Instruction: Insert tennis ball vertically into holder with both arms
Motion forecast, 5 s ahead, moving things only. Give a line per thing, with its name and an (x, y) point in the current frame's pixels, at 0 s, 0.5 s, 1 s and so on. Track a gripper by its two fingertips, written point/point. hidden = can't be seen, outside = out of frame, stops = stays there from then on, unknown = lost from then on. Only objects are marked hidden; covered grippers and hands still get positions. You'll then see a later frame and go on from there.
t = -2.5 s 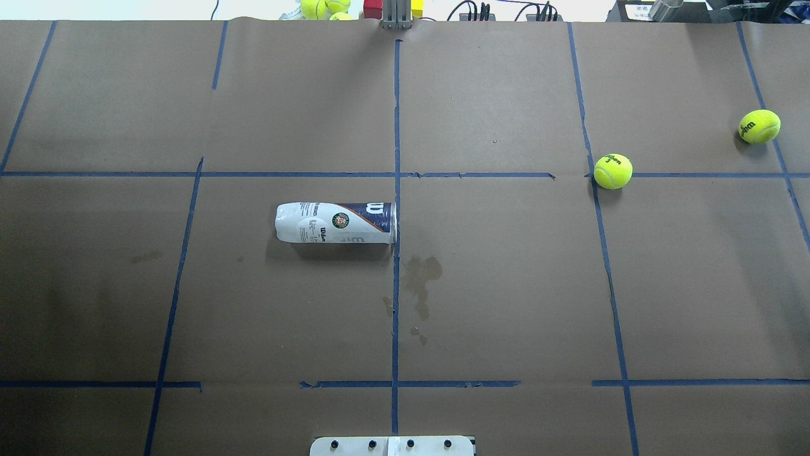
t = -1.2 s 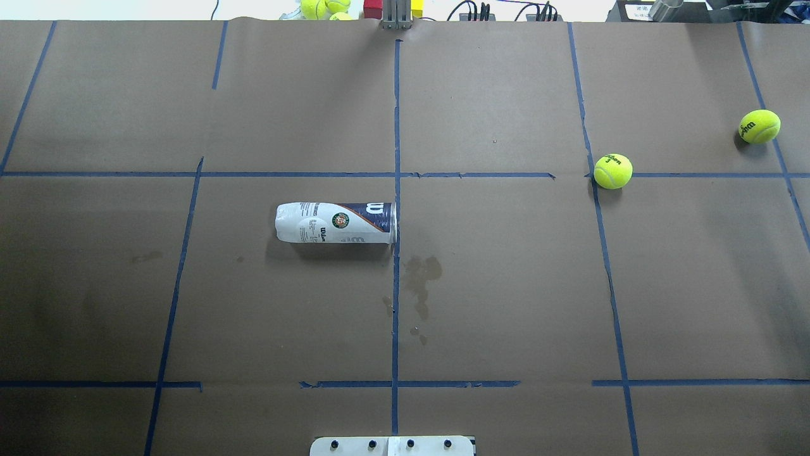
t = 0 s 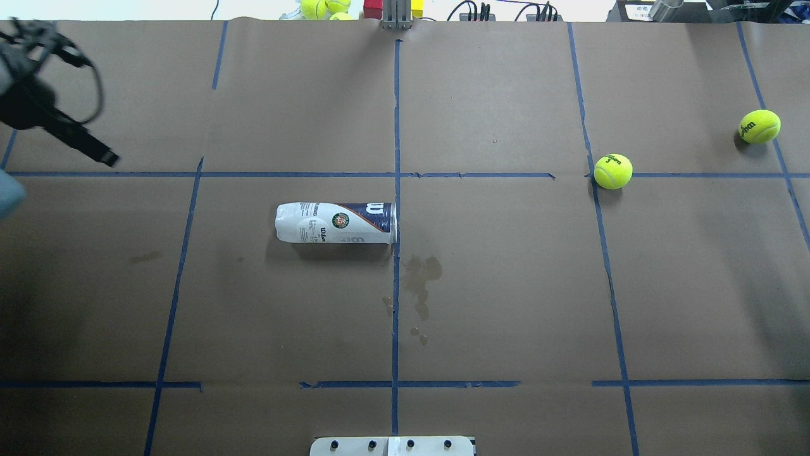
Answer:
robot's left gripper: (71, 136)/(106, 161) (206, 173)/(231, 209) (275, 201)/(285, 246) (319, 201)/(319, 248) (351, 186)/(349, 232) (367, 188)/(366, 233) (379, 194)/(377, 239) (383, 198)/(381, 242) (383, 200)/(381, 244) (382, 183)/(380, 228) (376, 188)/(373, 233)

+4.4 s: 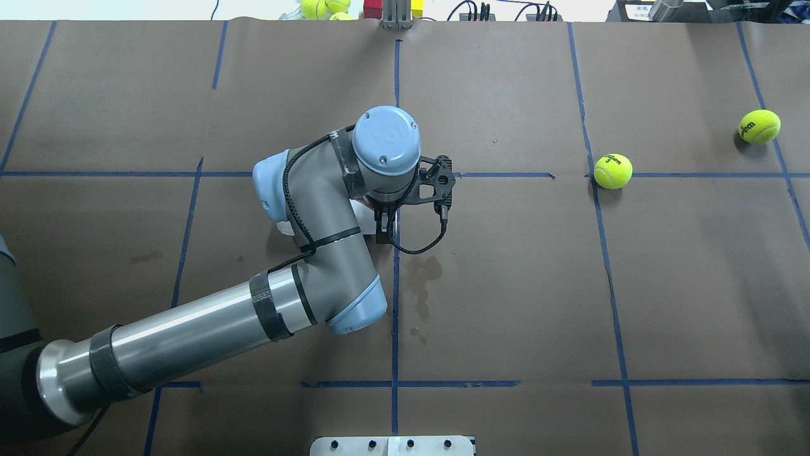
white and blue tennis ball can: (337, 220) (337, 218) (339, 214) (341, 213) (343, 212) (361, 215) (386, 219) (411, 224) (421, 225) stops
robot's left gripper: (384, 187)/(382, 232) (375, 185)/(373, 230) (381, 187)/(378, 232) (380, 182)/(376, 225) (383, 187)/(380, 215) (404, 178)/(403, 208) (423, 179)/(424, 210) (447, 191)/(448, 221) (440, 199)/(439, 230) (438, 196)/(436, 227) (431, 196)/(431, 227)
robot's right gripper: outside outside outside outside outside outside outside outside outside outside (809, 150)/outside

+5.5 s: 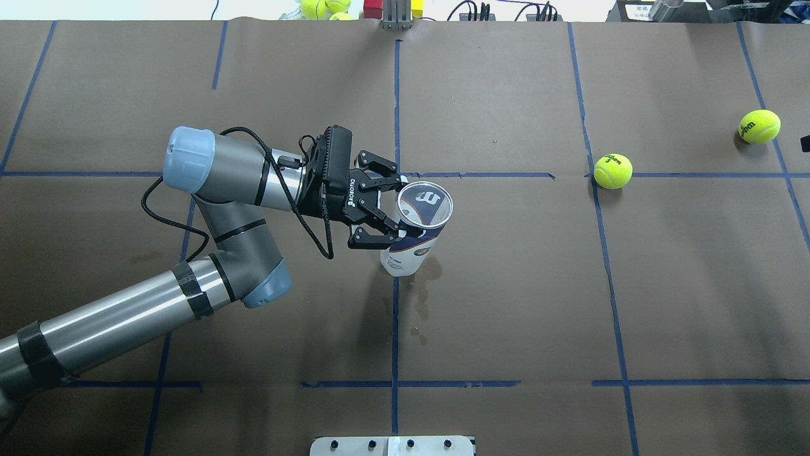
white and blue tennis ball can: (416, 228) (416, 228) (413, 229) (404, 231) (399, 233) stops
yellow tennis ball: (613, 171) (613, 171) (613, 171) (613, 171) (613, 171) (613, 171) (613, 171) (613, 171) (613, 171) (611, 171) (617, 151)
robot's left gripper: (423, 199)/(422, 230) (421, 198)/(422, 231) (418, 198)/(419, 235) (409, 195)/(410, 241) (397, 199)/(398, 246) (397, 199)/(398, 248) stops
robot's right gripper: (805, 148)/outside (803, 148)/outside (800, 148)/outside (800, 148)/outside (791, 148)/outside (745, 135)/(790, 141) (674, 122)/(720, 131) (630, 134)/(675, 142) (601, 153)/(646, 159) (585, 170)/(628, 176) (598, 155)/(630, 159)

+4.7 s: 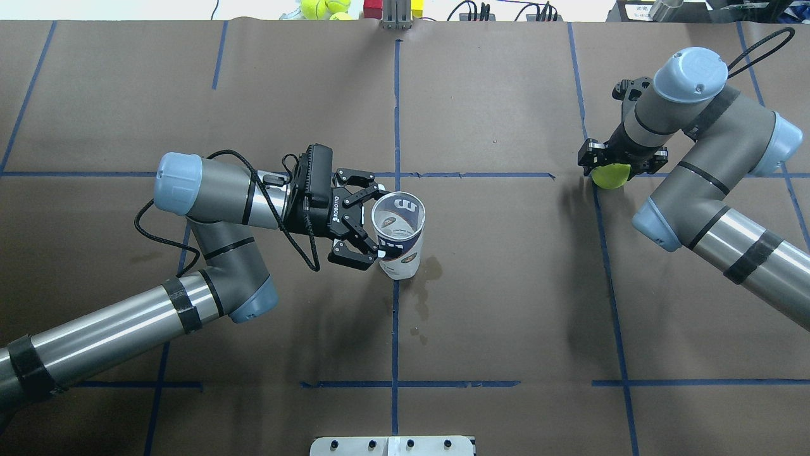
yellow tennis ball: (610, 171) (621, 138) (553, 144) (494, 159) (435, 175) (395, 196) (397, 216) (399, 233) (400, 250) stops
robot's right gripper: (587, 171)/(625, 175) (599, 140)/(631, 146) (530, 140)/(566, 154) (456, 151)/(493, 170) (402, 167)/(440, 187) (373, 183)/(412, 203) (368, 182)/(419, 207) (370, 177)/(425, 206) (458, 165)/(510, 191) (621, 148)/(676, 160) (725, 123)/(779, 129)

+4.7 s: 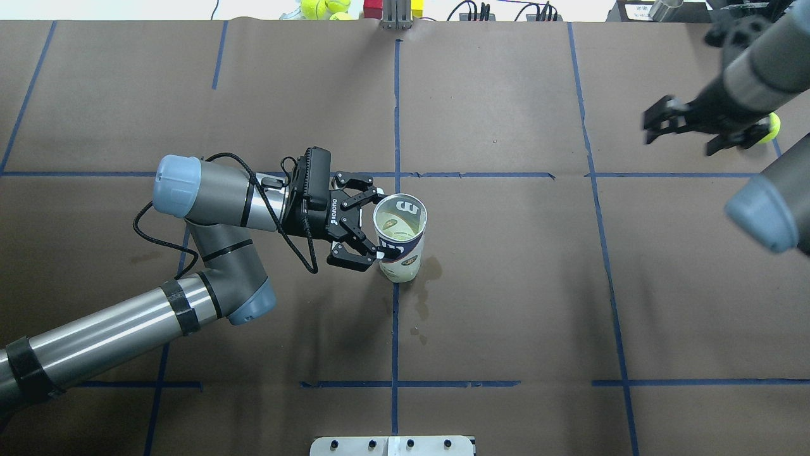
yellow tennis ball: (759, 127) (759, 127) (759, 127) (759, 127) (759, 127) (759, 127) (759, 127) (759, 127) (758, 127) (730, 104) (602, 142)
robot's right gripper: (671, 136)/(726, 146) (733, 119)/(785, 124) (735, 119)/(783, 123) (744, 127)/(791, 129) (751, 122)/(800, 123) (750, 119)/(797, 119) (740, 121)/(787, 122) (737, 128)/(783, 127) (742, 128)/(775, 127) (712, 106)/(745, 108) (596, 134)/(632, 147)

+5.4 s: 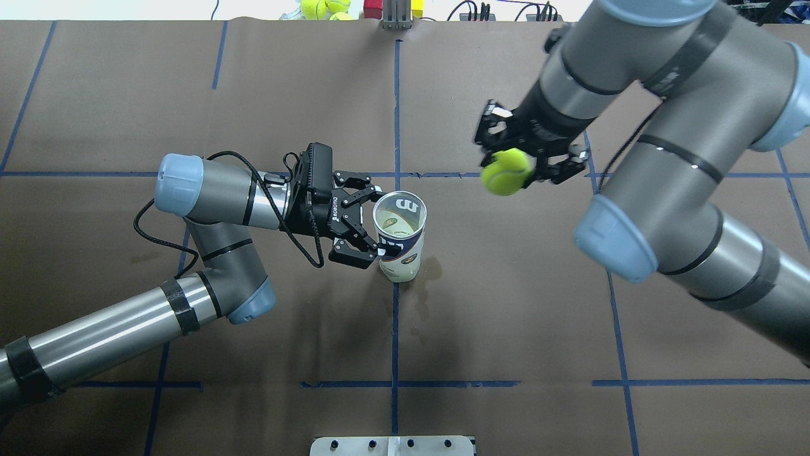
yellow tennis ball: (508, 172) (443, 184) (413, 187) (400, 187) (399, 215) (400, 233) stops
robot's left gripper: (396, 204)/(400, 251) (396, 204)/(400, 251) (396, 204)/(400, 251) (396, 204)/(399, 251) (395, 203)/(399, 250) (366, 195)/(370, 240) (321, 164)/(329, 205) (261, 107)/(280, 140) (181, 69)/(211, 94) (69, 60)/(109, 77) outside/(8, 63)
robot's right gripper: (484, 164)/(522, 183) (408, 175)/(448, 197) (390, 185)/(430, 206) (379, 180)/(417, 200) (373, 173)/(428, 202) (410, 156)/(464, 188) (504, 110)/(553, 148) (613, 93)/(664, 123) (706, 87)/(761, 100) (766, 116)/outside (800, 128)/outside

